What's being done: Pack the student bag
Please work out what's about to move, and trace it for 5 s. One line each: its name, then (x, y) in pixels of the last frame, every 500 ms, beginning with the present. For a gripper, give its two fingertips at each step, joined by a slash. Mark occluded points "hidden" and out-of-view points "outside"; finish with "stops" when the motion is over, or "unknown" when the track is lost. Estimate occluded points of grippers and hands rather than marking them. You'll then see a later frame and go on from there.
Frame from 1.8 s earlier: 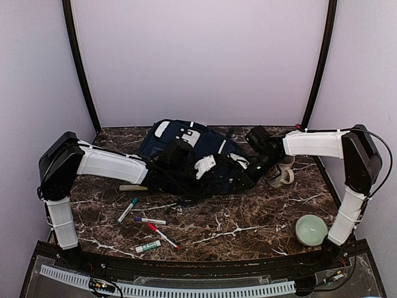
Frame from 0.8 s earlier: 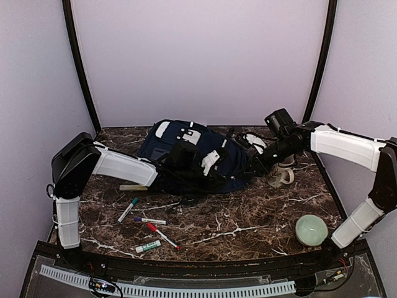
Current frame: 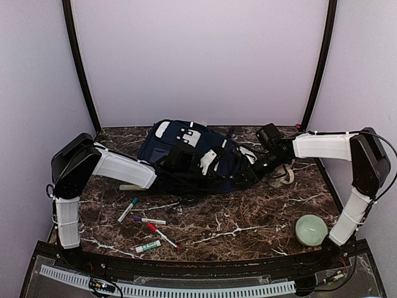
navy blue backpack: (189, 158) (189, 158) (189, 158) (187, 159) (183, 161) (182, 165) (181, 167) (181, 168) (179, 171) (179, 174) (179, 174)
left gripper: (223, 181)/(225, 178) (223, 181)/(225, 178) (222, 181)/(223, 178) (211, 187)/(212, 183) (199, 190)/(201, 187) (199, 194)/(202, 188) (208, 195)/(211, 188) (216, 191)/(218, 187) (210, 194)/(212, 190) (198, 201)/(200, 198) (193, 204)/(194, 201)
right gripper: (234, 179)/(239, 185) (231, 179)/(236, 184) (233, 179)/(237, 183) (242, 174)/(245, 177) (239, 169)/(242, 172) (234, 175)/(237, 178) (231, 180)/(235, 183) (230, 184)/(234, 186) (232, 183)/(236, 185) (233, 181)/(237, 183) (229, 175)/(232, 177)

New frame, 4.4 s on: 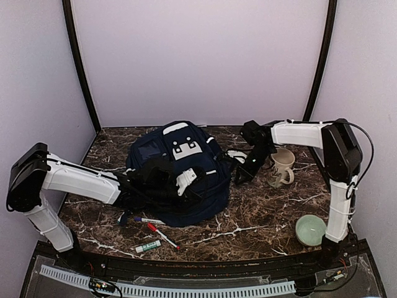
navy blue backpack: (179, 174) (179, 174) (178, 174) (179, 173) (183, 171) (187, 169) (187, 169) (187, 169) (187, 169) (196, 167) (206, 165)
left gripper: (199, 201)/(201, 198) (193, 204)/(195, 201) (190, 204)/(192, 201) (189, 202)/(191, 197) (186, 198)/(188, 191) (183, 194)/(186, 185) (151, 178)/(154, 168) (149, 183)/(151, 175) (148, 187)/(148, 183) (158, 179)/(158, 175) (170, 170)/(170, 166)
right gripper: (234, 181)/(238, 184) (229, 176)/(233, 178) (225, 170)/(229, 172) (228, 166)/(232, 169) (238, 160)/(243, 163) (247, 154)/(253, 156) (229, 160)/(236, 165) (217, 174)/(224, 178) (204, 188)/(212, 192) (207, 180)/(214, 183) (212, 170)/(217, 173)

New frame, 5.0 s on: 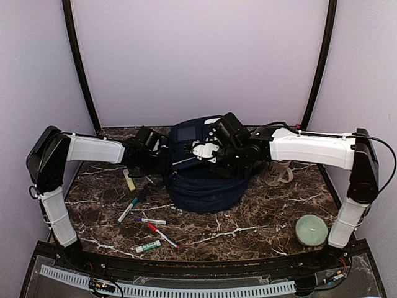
pale yellow highlighter: (129, 180) (129, 180) (129, 180) (128, 179) (132, 175) (149, 165) (181, 172) (210, 177) (210, 165) stops
left gripper: (171, 169)/(171, 165) (142, 175)/(152, 172) (117, 182)/(137, 179) (119, 182)/(132, 179) (127, 177)/(136, 175) (145, 171)/(151, 168) (176, 182)/(179, 176) (204, 183)/(204, 175) (210, 170)/(210, 163) (204, 180)/(204, 171) (170, 216)/(177, 207)
right gripper: (213, 169)/(217, 172) (212, 168)/(216, 171) (211, 167)/(215, 169) (211, 167)/(215, 169) (211, 167)/(215, 169) (211, 164)/(215, 167) (209, 153)/(213, 155) (206, 149)/(210, 151) stops

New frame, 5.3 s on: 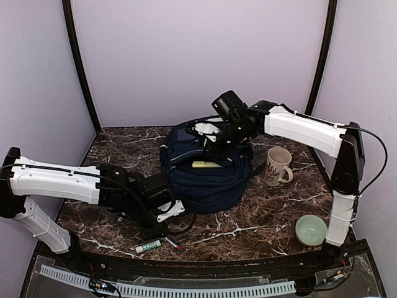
red-capped marker: (163, 236) (165, 235) (167, 235) (171, 234) (191, 227) hidden hidden hidden hidden (210, 169) (210, 169)
left gripper: (151, 240)/(165, 234) (159, 242)/(167, 236) (164, 242)/(169, 235) (169, 241)/(170, 234) (186, 233)/(186, 226) (203, 206)/(203, 200) (209, 186)/(209, 180) (209, 175)/(209, 169) (206, 186)/(207, 178) (176, 223)/(183, 215) (144, 248)/(156, 239)

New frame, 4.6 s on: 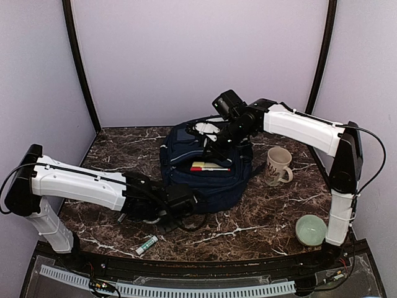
white and green glue stick: (147, 245) (147, 245) (147, 245) (147, 245) hidden hidden hidden hidden hidden hidden (212, 170)
left gripper: (163, 233)/(172, 227) (139, 252)/(152, 243) (139, 250)/(150, 242) (143, 251)/(151, 245) (167, 229)/(172, 223) (192, 207)/(195, 200) (208, 188)/(210, 181) (208, 187)/(210, 179) (208, 186)/(210, 176) (203, 197)/(206, 187) (165, 209)/(171, 200)

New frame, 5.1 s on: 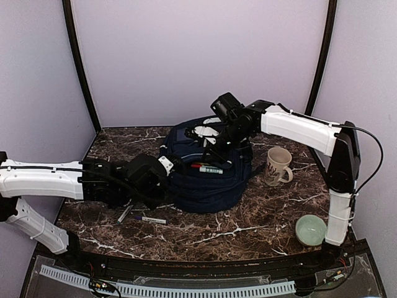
purple-capped marker: (150, 220) (150, 220) (150, 220) (150, 220) (150, 220) (149, 220) (157, 227) (174, 235) (179, 237) (179, 238) hidden
left gripper: (151, 209)/(158, 201) (121, 202)/(134, 205) (139, 210)/(152, 208) (145, 217)/(156, 212) (148, 221)/(155, 215) (149, 223)/(154, 218) (160, 229)/(162, 224) (177, 237)/(179, 232) (176, 241)/(180, 235) (178, 238)/(180, 232) (189, 222)/(190, 216)
right gripper: (205, 154)/(209, 156) (204, 158)/(208, 161) (204, 160)/(208, 163) (203, 161)/(208, 164) (203, 161)/(208, 164) (203, 162)/(208, 165) (203, 163)/(208, 165) (203, 163)/(208, 165) (203, 163)/(208, 165) (203, 162)/(208, 164) (203, 160)/(207, 162)

